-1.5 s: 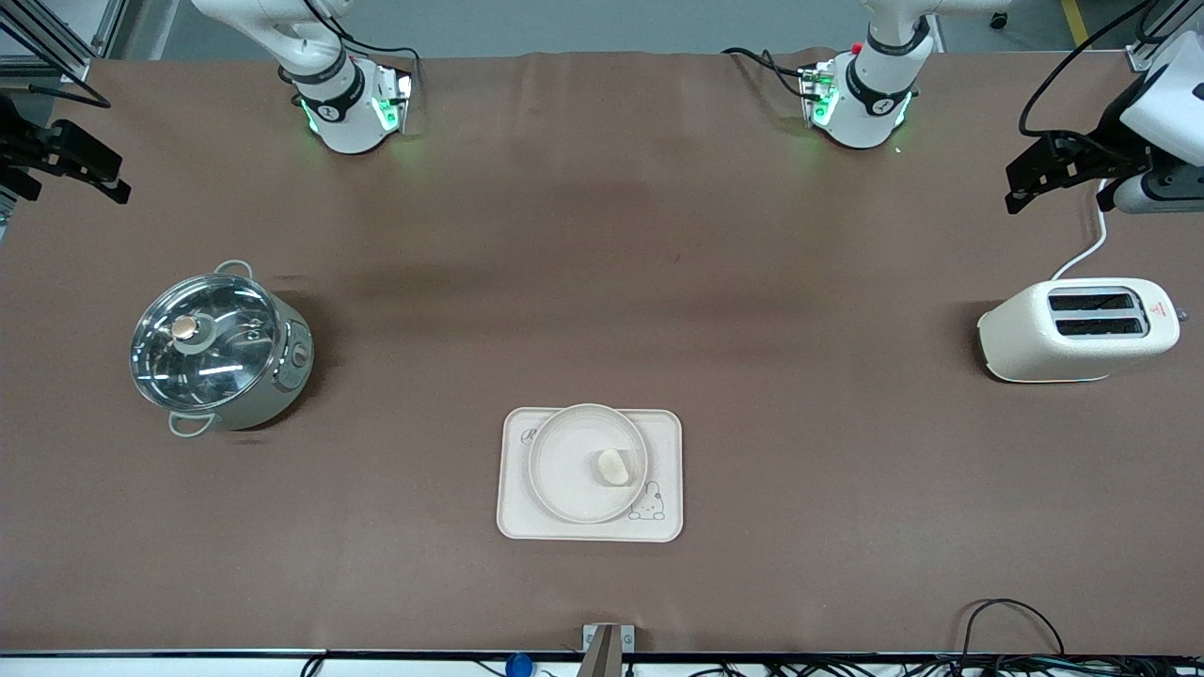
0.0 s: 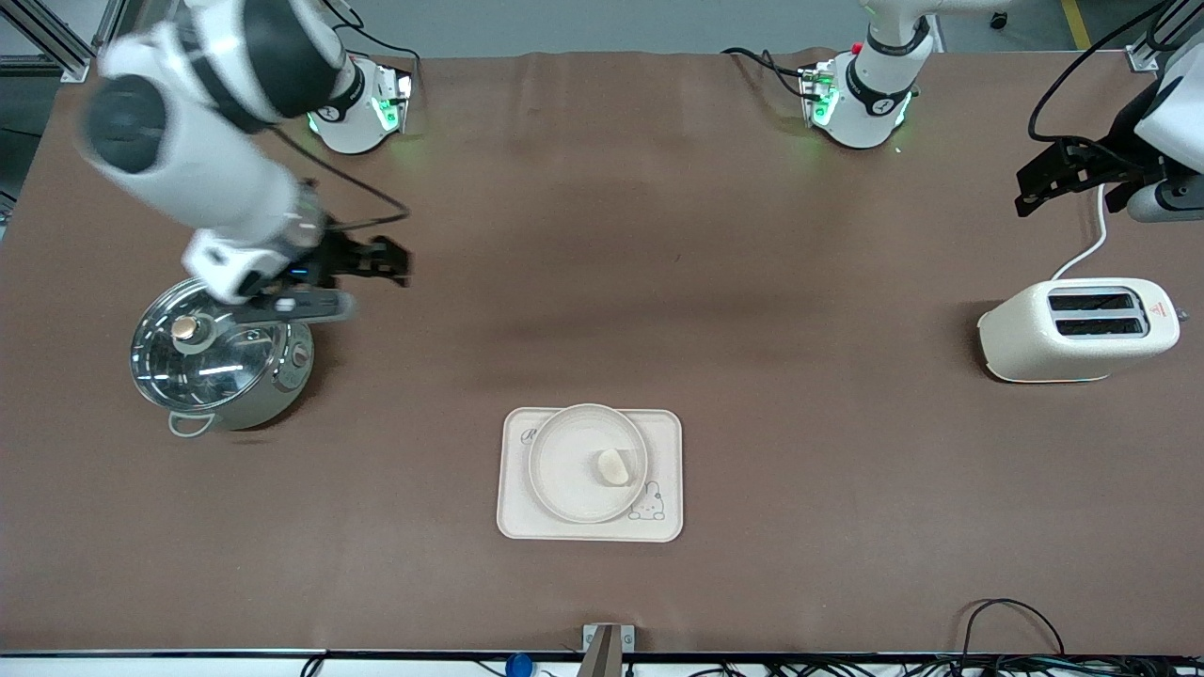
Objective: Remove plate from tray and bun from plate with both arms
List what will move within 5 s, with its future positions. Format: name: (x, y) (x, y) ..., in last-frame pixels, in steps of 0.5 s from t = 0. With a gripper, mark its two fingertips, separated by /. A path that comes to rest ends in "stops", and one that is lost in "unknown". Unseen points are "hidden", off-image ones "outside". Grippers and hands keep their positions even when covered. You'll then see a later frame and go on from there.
round cream plate: (589, 463) (589, 463) (590, 462) (602, 452) (614, 442) (622, 423) (617, 383) (613, 343) (611, 323) stops
small white bun: (613, 466) (613, 466) (614, 466) (626, 455) (638, 444) (646, 425) (642, 383) (638, 342) (636, 322) stops
cream rectangular tray: (591, 474) (591, 474) (591, 474) (591, 471) (592, 468) (594, 465) (597, 459) stops
robot's left gripper: (1021, 211)/(1104, 207) (1018, 200)/(1101, 195) (1018, 199)/(1101, 194) (1018, 198)/(1101, 194) (1017, 198)/(1100, 193) (1017, 198)/(1100, 194) (1010, 200)/(1092, 196) (999, 200)/(1081, 197) (929, 230)/(1006, 226) (856, 280)/(926, 270) (749, 298)/(809, 278)
robot's right gripper: (342, 286)/(406, 280) (474, 355)/(527, 361) (521, 420)/(565, 428) (516, 455)/(544, 457) (533, 462)/(538, 462) (574, 417)/(577, 417) (560, 377)/(563, 377) (560, 334)/(563, 334) (551, 333)/(566, 331) (501, 338)/(549, 340) (306, 334)/(367, 340)

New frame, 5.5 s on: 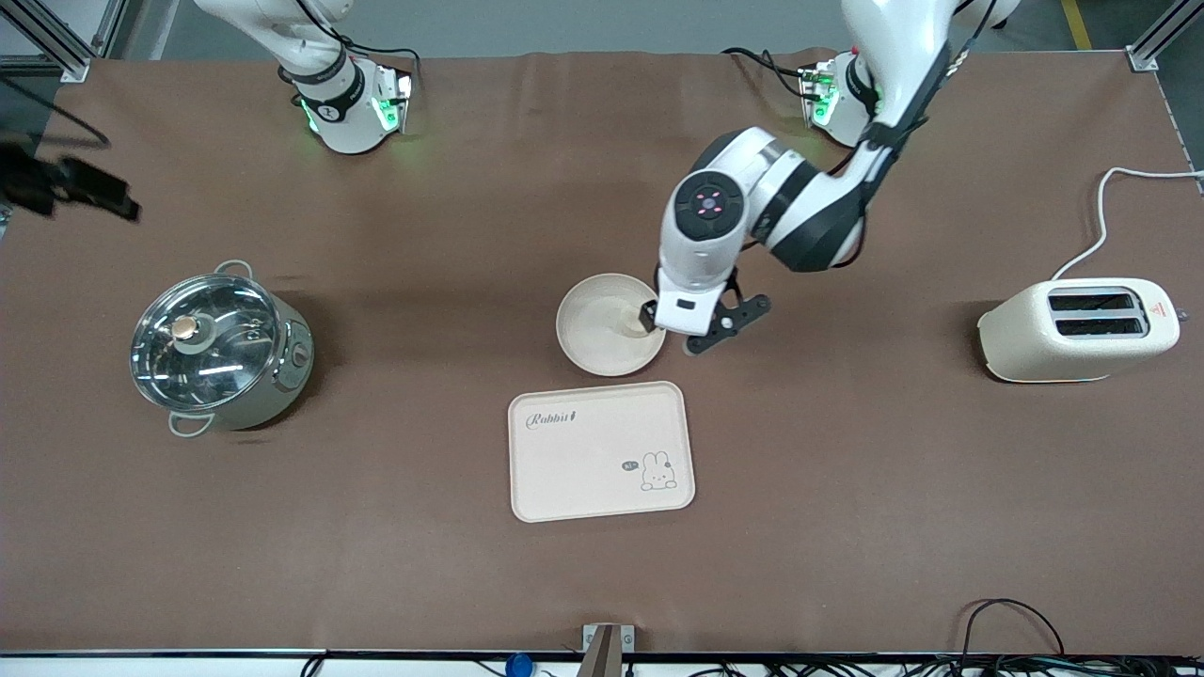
small white bun: (636, 322) (636, 322) hidden hidden hidden hidden hidden hidden hidden (850, 429) (850, 429)
robot's left gripper: (661, 324)/(707, 295) (620, 333)/(655, 300) (619, 333)/(647, 306) (618, 334)/(641, 311) (619, 334)/(636, 317) (676, 367)/(693, 348) (783, 430)/(799, 410) (837, 440)/(853, 420) (830, 445)/(863, 407) (890, 443)/(941, 409) (984, 394)/(1052, 374)
robot's right gripper: (57, 208)/(134, 212) outside/(86, 101) (31, 146)/(112, 151) (30, 178)/(112, 181) (26, 178)/(108, 182) (27, 183)/(109, 187) stops

